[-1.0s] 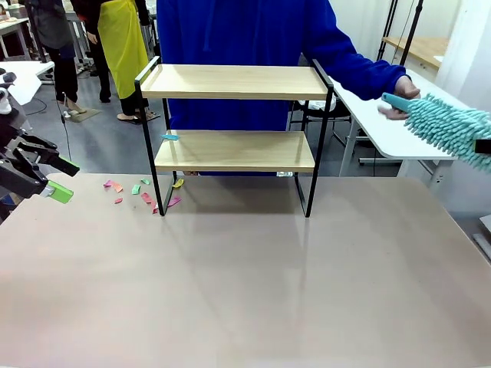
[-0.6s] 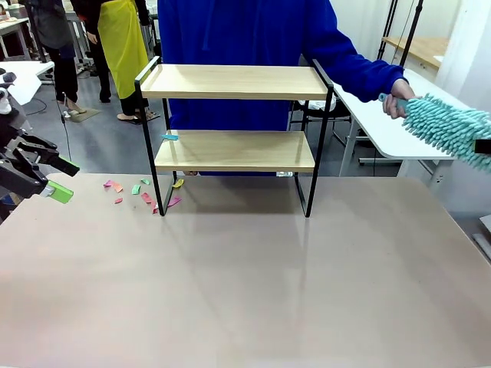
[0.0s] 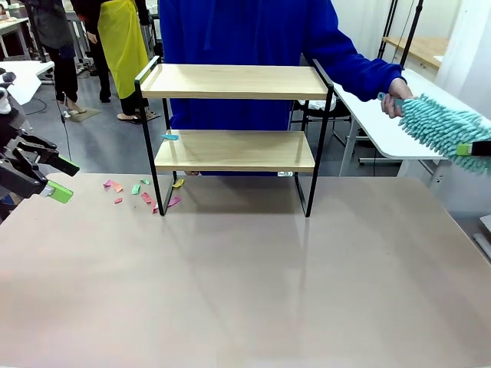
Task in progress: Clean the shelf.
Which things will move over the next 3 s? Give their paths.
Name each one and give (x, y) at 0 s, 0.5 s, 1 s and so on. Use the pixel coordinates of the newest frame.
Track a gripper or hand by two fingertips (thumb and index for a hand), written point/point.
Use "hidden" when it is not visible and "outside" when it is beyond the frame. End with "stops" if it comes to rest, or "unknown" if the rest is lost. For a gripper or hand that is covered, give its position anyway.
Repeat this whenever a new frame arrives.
teal microfiber duster: (449, 130) (449, 126) (449, 128) (451, 126) (370, 150) hidden hidden
human hand: (411, 98)/(399, 115) (413, 96)/(400, 113) (414, 98)/(401, 115) (414, 101)/(402, 118) (341, 131)/(333, 138) outside outside
robot's right gripper: (487, 151)/(460, 147) outside outside stops

